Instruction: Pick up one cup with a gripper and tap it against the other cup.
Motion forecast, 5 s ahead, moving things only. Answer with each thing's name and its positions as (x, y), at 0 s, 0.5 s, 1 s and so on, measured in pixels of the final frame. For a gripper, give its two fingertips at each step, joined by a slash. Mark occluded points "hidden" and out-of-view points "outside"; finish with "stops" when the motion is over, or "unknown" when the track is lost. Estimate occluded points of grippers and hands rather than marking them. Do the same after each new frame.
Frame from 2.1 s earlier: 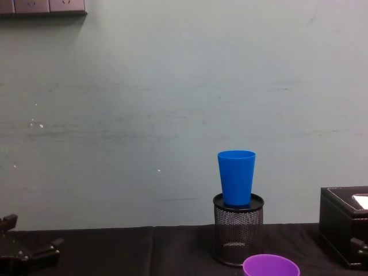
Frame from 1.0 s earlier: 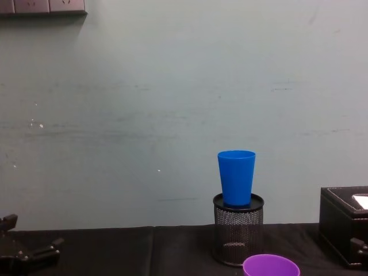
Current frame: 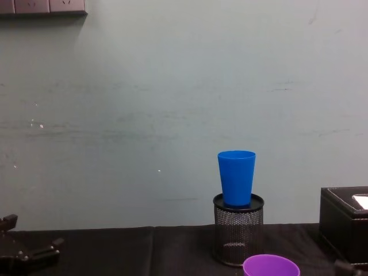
purple plastic cup: (271, 271) (271, 271) (271, 271) (270, 271) (270, 271) (270, 270) (269, 251) (270, 220) (269, 205) (267, 200) (266, 198)
robot's right gripper: (335, 273)/outside outside/(316, 273) outside/(292, 269) outside/(275, 263) outside/(272, 262) outside/(268, 264) (244, 262)/(270, 244) (243, 198)/(269, 188) (236, 181)/(262, 171) stops

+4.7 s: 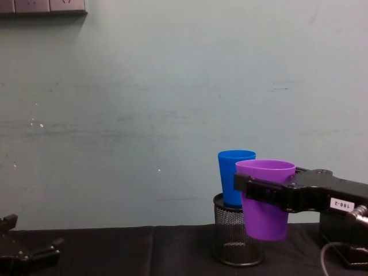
purple plastic cup: (266, 198) (266, 198) (266, 198) (266, 198) (266, 198) (266, 198) (266, 198) (266, 198) (266, 198) (260, 196) (249, 189)
robot's right gripper: (236, 181)/(262, 171) (236, 181)/(262, 171) (236, 181)/(262, 171) (236, 181)/(262, 171) (236, 181)/(262, 171) (236, 181)/(262, 171) (236, 181)/(262, 171) (236, 181)/(262, 171) (236, 181)/(262, 171) (234, 180)/(260, 170) (221, 174)/(246, 166)

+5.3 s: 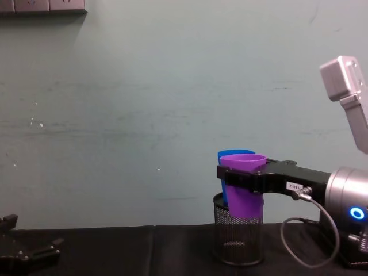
purple plastic cup: (244, 185) (244, 176) (244, 169) stops
robot's right gripper: (220, 171)/(245, 163) (222, 165)/(246, 158) (222, 154)/(247, 148) stops

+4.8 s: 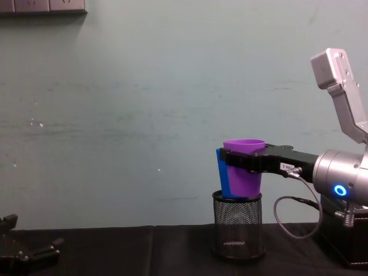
purple plastic cup: (244, 167) (244, 167) (246, 172) (256, 203) (266, 244) (267, 265) (266, 270) (267, 271) stops
robot's right gripper: (222, 154)/(246, 148) (222, 154)/(246, 148) (221, 156)/(245, 149) (229, 176)/(255, 168) (239, 242)/(269, 228) (237, 273)/(266, 255) outside/(265, 263) outside/(270, 261) (225, 222)/(266, 201) (286, 197)/(331, 188) (311, 239)/(358, 231)

